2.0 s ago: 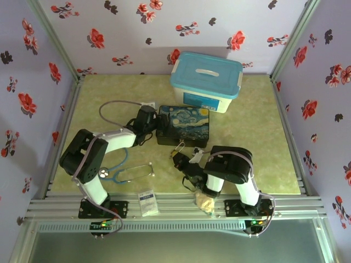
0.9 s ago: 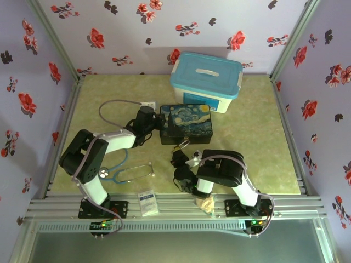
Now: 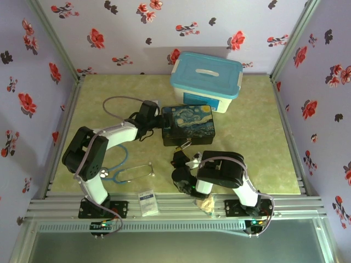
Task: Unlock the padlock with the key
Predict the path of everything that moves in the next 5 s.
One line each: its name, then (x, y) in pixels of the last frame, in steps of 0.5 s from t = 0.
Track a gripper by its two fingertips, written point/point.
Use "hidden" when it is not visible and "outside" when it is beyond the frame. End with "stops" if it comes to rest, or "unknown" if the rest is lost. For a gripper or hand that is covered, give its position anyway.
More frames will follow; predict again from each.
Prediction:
Starry Night tin box: (188, 125) (188, 124) (189, 123) (190, 123) (187, 127) (183, 130) stops
robot's left gripper: (157, 120)/(170, 119) (161, 119)/(168, 118) (161, 118)/(168, 118) (161, 118)/(168, 118) (155, 119)/(165, 120) (167, 107)/(180, 109) (168, 115)/(180, 118) (168, 118)/(178, 121) (172, 119)/(181, 122) (174, 120)/(183, 123) (175, 120)/(183, 124)
robot's right gripper: (180, 149)/(181, 149) (180, 145)/(181, 146) (182, 143)/(183, 143) (186, 141)/(186, 142) (182, 149)/(183, 149) (179, 151)/(180, 152) (175, 150)/(176, 151) (178, 148)/(178, 149) (174, 149)/(175, 149) (180, 154)/(180, 154) (180, 153)/(180, 153)

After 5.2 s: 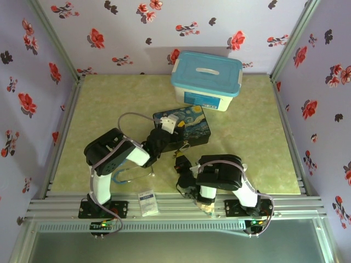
brass padlock: (182, 150) (183, 148) (185, 146) (188, 145) (193, 145) stops
small key: (175, 157) (177, 154) (178, 152) (182, 150) (187, 151) stops
robot's right gripper: (181, 153)/(181, 154) (183, 149)/(183, 149) (184, 148)/(184, 148) (188, 146)/(188, 146) (199, 145)/(199, 145) (205, 140)/(206, 142) (201, 140)/(209, 144) (189, 154)/(200, 153) (185, 152)/(197, 151) (186, 151)/(194, 150) (190, 151)/(193, 151)

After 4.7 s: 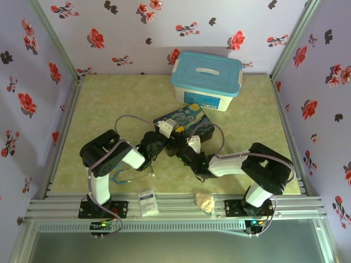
robot's left gripper: (175, 124)/(182, 129) (175, 124)/(182, 129) (175, 124)/(182, 129) (175, 124)/(183, 129) (175, 124)/(183, 129) (175, 123)/(182, 128) (174, 123)/(182, 129) (166, 111)/(180, 116) (166, 109)/(180, 113) (171, 107)/(183, 112) (173, 105)/(183, 111)
robot's right gripper: (187, 151)/(194, 150) (193, 152)/(196, 152) (194, 151)/(200, 152) (186, 148)/(195, 149) (188, 151)/(195, 151) (190, 148)/(191, 148) stops

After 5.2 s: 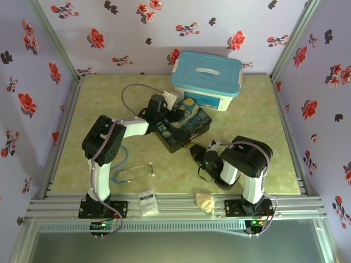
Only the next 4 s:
Starry Night tin box: (182, 125) (183, 125) (183, 125) (184, 126) (180, 125) (171, 123) (161, 122) stops
brass padlock: (192, 142) (196, 139) (200, 143) (205, 148) (208, 151) (212, 155) stops
small key: (185, 147) (190, 144) (194, 149) (199, 154) (203, 158) (208, 161) stops
robot's left gripper: (173, 105)/(184, 111) (174, 106)/(184, 112) (174, 107)/(184, 113) (169, 107)/(184, 114) (170, 135)/(186, 146) (156, 134)/(173, 142) (148, 129)/(166, 137) (94, 117)/(115, 112) (91, 129)/(110, 126)
robot's right gripper: (192, 145)/(192, 145) (197, 143)/(197, 143) (202, 140)/(202, 140) (207, 147)/(207, 147) (207, 156)/(207, 156) (214, 161)/(218, 162) (215, 151)/(223, 154) (242, 125)/(262, 134) (244, 133)/(263, 140)

